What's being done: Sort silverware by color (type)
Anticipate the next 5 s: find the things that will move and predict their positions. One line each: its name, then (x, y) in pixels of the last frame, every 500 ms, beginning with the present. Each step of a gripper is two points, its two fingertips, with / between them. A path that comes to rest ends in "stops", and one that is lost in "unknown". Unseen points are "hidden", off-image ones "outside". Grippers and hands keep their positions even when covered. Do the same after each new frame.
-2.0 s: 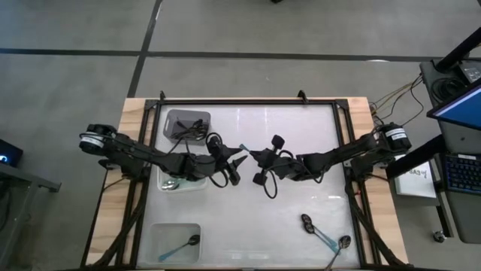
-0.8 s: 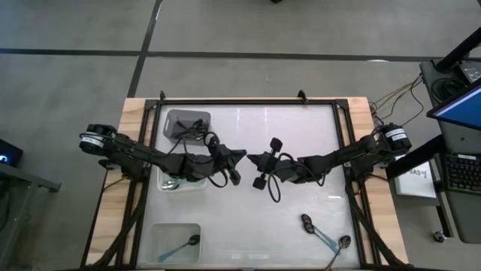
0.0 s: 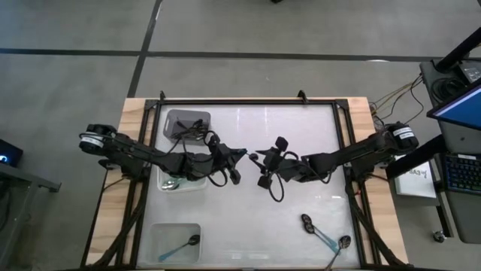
black spoon with teal handle: (247, 154) (242, 158) hidden hidden hidden hidden hidden (172, 245) stops
black spoon with teal handle: (319, 230) (319, 230) (319, 230) (319, 230) (319, 230) (319, 230) (319, 230) (319, 230) (319, 230) (312, 222) (296, 204)
robot's left gripper: (247, 150)/(247, 150) (249, 149)/(249, 149) (221, 180)/(221, 180) (183, 227)/(183, 227) (172, 238)/(172, 238) (172, 237)/(173, 240) (195, 215)/(195, 218) (199, 209)/(199, 212) (200, 207)/(201, 210) stops
robot's right gripper: (252, 159)/(255, 152) (264, 155)/(268, 147) (269, 158)/(273, 151) (266, 161)/(270, 154) (265, 172)/(269, 165) (275, 184)/(278, 177) (301, 210)/(305, 204) (317, 229)/(322, 224) (322, 234)/(326, 228) (319, 228)/(322, 224) (311, 217)/(311, 217)

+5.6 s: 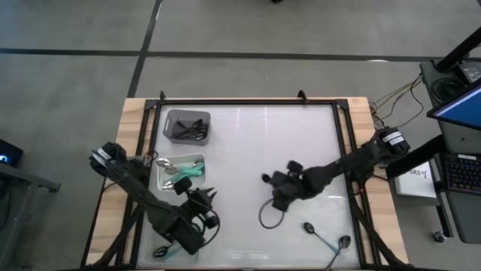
black spoon with teal handle: (277, 182) (259, 176) (240, 169) (237, 166) (236, 163) (234, 165) (231, 166) (229, 166) hidden hidden hidden
robot's left gripper: (214, 189)/(215, 191) (220, 175)/(222, 177) (220, 170)/(222, 172) (219, 167)/(224, 172) (220, 162)/(226, 166) (221, 160)/(226, 164) (223, 161)/(224, 162) (222, 161)/(222, 161) (224, 186)/(224, 187) (191, 224)/(191, 224) (165, 229)/(165, 230)
robot's right gripper: (280, 187)/(280, 187) (245, 177)/(245, 176) (235, 168)/(235, 168) (232, 165)/(232, 165) (231, 162)/(231, 161) (230, 166)/(230, 166) (230, 167)/(231, 166) (235, 169)/(236, 164) (261, 175)/(263, 169) (277, 200)/(278, 195) (295, 231)/(296, 226)

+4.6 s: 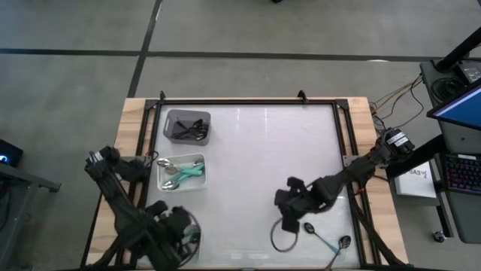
black spoon with teal handle: (321, 239) (321, 239) hidden (321, 239) hidden hidden (295, 209) (281, 188) (267, 184) (260, 185) (258, 187)
dark metal spoon: (337, 253) (337, 253) (337, 253) (337, 253) (335, 251) (329, 244) (322, 237) stops
robot's left gripper: (184, 229)/(184, 229) (165, 229)/(166, 229) (177, 241)/(180, 248) (195, 248)/(198, 256) (208, 246)/(209, 256) (217, 224)/(220, 233) (222, 201)/(227, 208) (233, 193)/(238, 200) (238, 181)/(245, 186) (244, 181)/(251, 186) (246, 180)/(250, 183)
robot's right gripper: (280, 208)/(281, 203) (299, 235)/(300, 230) (319, 240)/(320, 236) (321, 240)/(324, 233) (320, 237)/(323, 231) (316, 229)/(316, 229) (296, 209)/(296, 209) (276, 180)/(276, 180) (258, 178)/(258, 178) (253, 180)/(253, 180) (251, 183)/(251, 183)

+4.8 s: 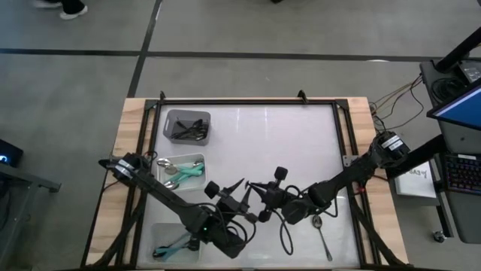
black spoon with teal handle: (259, 187) (258, 187) (255, 187) hidden hidden hidden hidden hidden hidden hidden (180, 236)
dark metal spoon: (322, 236) (322, 236) (322, 236) (322, 236) (322, 236) (322, 236) (322, 236) (322, 236) hidden (326, 233) (292, 205)
robot's left gripper: (245, 179)/(252, 184) (249, 182)/(249, 182) (249, 182)/(249, 182) (240, 200)/(240, 200) (199, 216)/(199, 216) (182, 222)/(182, 222) (184, 223)/(184, 224) (185, 223)/(184, 227) (190, 223)/(189, 228) (210, 212)/(210, 217) (226, 198)/(228, 201)
robot's right gripper: (251, 183)/(251, 183) (251, 183)/(251, 183) (253, 190)/(255, 182) (268, 194)/(271, 185) (271, 202)/(273, 195) (299, 222)/(302, 216) (313, 231)/(317, 227) (320, 237)/(324, 233) (323, 235)/(325, 232) (320, 229)/(320, 229) (291, 208)/(291, 207)

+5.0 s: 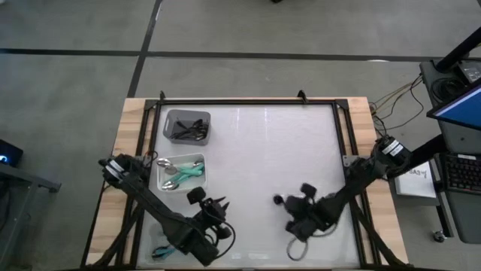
dark metal spoon: (292, 205) (264, 196) (259, 196) (258, 194) (257, 195) (257, 195) (255, 192) hidden hidden hidden hidden
robot's left gripper: (226, 198)/(228, 201) (239, 195)/(242, 198) (242, 194)/(245, 197) (243, 193)/(246, 196) (244, 189)/(248, 192) (247, 187)/(250, 190) (250, 190)/(250, 190) (239, 169)/(239, 169) (203, 125)/(203, 125) (187, 122)/(187, 122) (195, 121)/(197, 125)
robot's right gripper: (291, 208)/(291, 207) (261, 193)/(262, 192) (254, 193)/(254, 192) (252, 190)/(252, 190) (252, 190)/(252, 190) (251, 191)/(251, 190) (251, 191)/(251, 190) (262, 185)/(264, 178) (272, 171)/(275, 165) (277, 153)/(280, 148) (269, 153)/(272, 147)

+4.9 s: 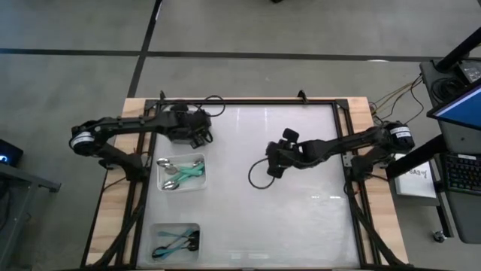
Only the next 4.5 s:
robot's left gripper: (192, 122)/(194, 125) (209, 131)/(210, 136) (199, 129)/(201, 132) (189, 133)/(190, 137) (192, 138)/(193, 141) (193, 139)/(194, 142) (194, 144)/(195, 146) (195, 145)/(196, 147) (195, 145)/(196, 147) (191, 139)/(193, 141)
robot's right gripper: (273, 151)/(275, 146) (271, 145)/(273, 140) (285, 135)/(288, 131) (296, 130)/(299, 126) (300, 132)/(303, 128) (301, 136)/(304, 133) (302, 139)/(306, 136) stops

